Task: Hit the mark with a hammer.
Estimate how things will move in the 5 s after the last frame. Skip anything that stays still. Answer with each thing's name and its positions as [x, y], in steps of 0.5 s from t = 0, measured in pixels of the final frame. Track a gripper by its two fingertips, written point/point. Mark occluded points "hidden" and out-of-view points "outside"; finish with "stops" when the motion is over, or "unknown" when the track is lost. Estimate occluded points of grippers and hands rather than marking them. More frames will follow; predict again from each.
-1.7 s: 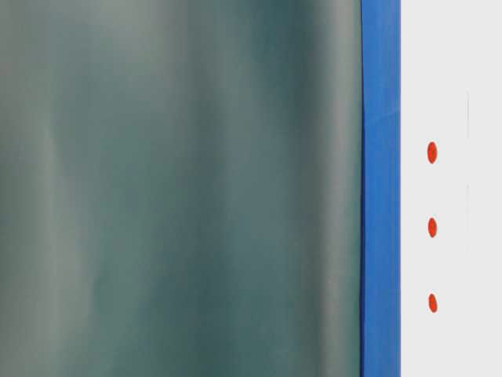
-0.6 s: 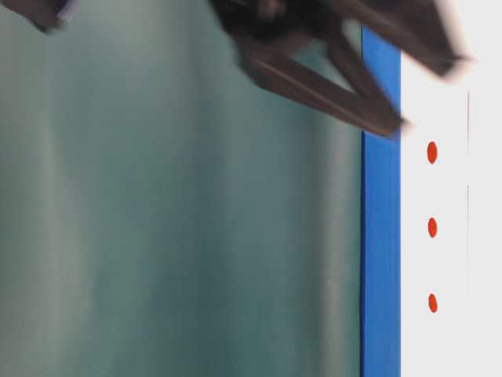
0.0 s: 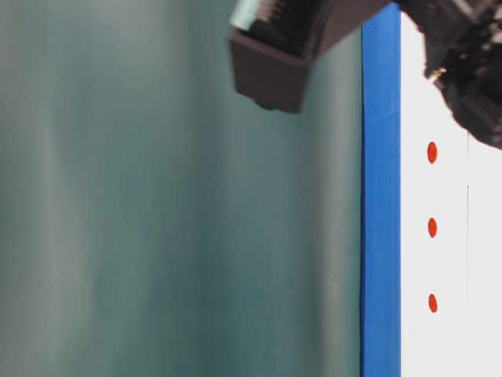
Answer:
wooden mallet: hidden hidden hidden [357, 291] [341, 277] [316, 253] [275, 241] [219, 248] [188, 256] [184, 258] [182, 259]
robot's right gripper: outside outside outside [414, 213]/[409, 214] [345, 208]/[344, 208] [300, 167]/[298, 166] [285, 170]/[280, 170] [219, 191]/[206, 192] [202, 196]/[189, 196] [202, 196]/[189, 197] [195, 200]/[181, 200]

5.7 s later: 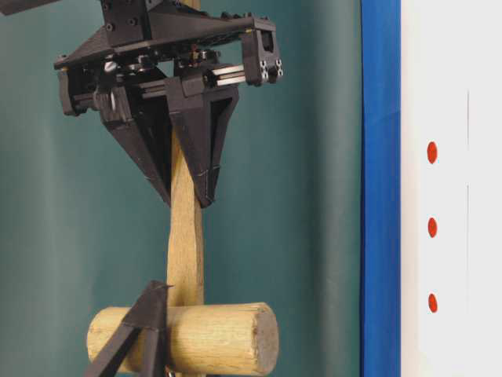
wooden mallet: [185, 259] [191, 259] [196, 259] [208, 259] [214, 260] [217, 261] [218, 262] [228, 249] [239, 234] [258, 224] [264, 224]
robot's left gripper: [168, 316]/[132, 328] [164, 318]/[143, 325] [165, 318]/[144, 325] [173, 319]/[160, 326] [172, 320]/[169, 331] [172, 321]/[169, 332] [176, 322]/[174, 334] [181, 318]/[177, 341] [190, 375]/outside outside outside
robot's right gripper: [197, 200]/[183, 201] [204, 203]/[191, 204] [245, 201]/[171, 209] [238, 183]/[178, 186] [276, 161]/[249, 163] [265, 161]/[261, 161] [268, 159]/[267, 159] [268, 159]/[266, 159] [275, 127]/[274, 128] [283, 122]/[282, 123] [288, 138]/[287, 138]

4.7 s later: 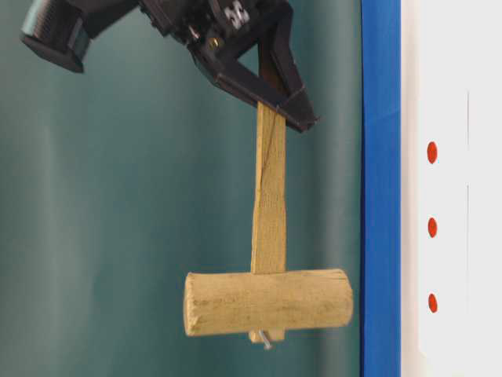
wooden mallet: [269, 224] [260, 224] [336, 223] [328, 223] [303, 201] [315, 173] [323, 151] [247, 116] [355, 103] [232, 109] [230, 142]
robot's right gripper: [298, 128]/[297, 128] [291, 138]/[289, 137] [404, 139]/[401, 138] [375, 144]/[373, 143] [303, 123]/[303, 122] [355, 78]/[353, 78] [376, 72]/[374, 72] [270, 5]/[270, 6] outside [281, 9]/[280, 10] [280, 35]/[279, 37]

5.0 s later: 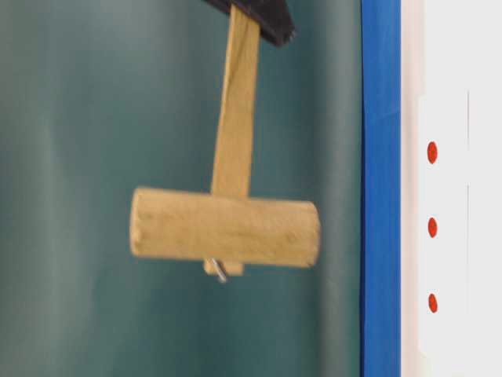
wooden mallet: [232, 145] [265, 219] [267, 233] [276, 237] [286, 240] [286, 245] [279, 250] [283, 253] [290, 253] [304, 235] [342, 204]
robot's left gripper: outside outside [211, 322]/[214, 346] [211, 311]/[214, 322] [216, 313]/[218, 324] [224, 319]/[210, 325] [242, 326]/[198, 320] [257, 331]/[211, 319] [256, 329]/[201, 316] [274, 354]/[197, 336] outside
robot's right gripper: [282, 41]/[282, 43] [301, 116]/[300, 117] [302, 134]/[301, 134] [302, 134]/[301, 134] [302, 134]/[300, 135] [292, 146]/[274, 144] [320, 164]/[283, 166] [318, 173]/[311, 174] [320, 172]/[313, 173] [315, 137]/[310, 139] [308, 97]/[305, 99]

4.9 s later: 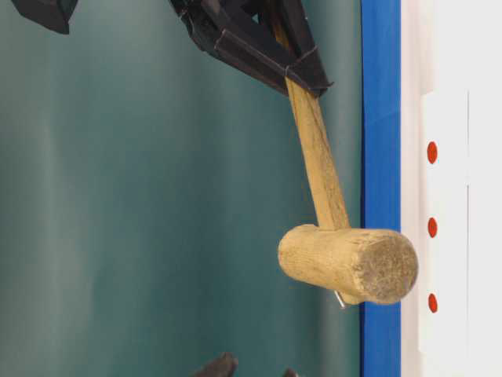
wooden mallet: [331, 200] [396, 223] [461, 246] hidden hidden hidden hidden hidden hidden hidden hidden
robot's right gripper: [309, 96]/[306, 98] [331, 98]/[328, 100] [428, 131]/[419, 132] outside outside outside outside outside/[486, 180] [287, 83]/[266, 89] outside outside

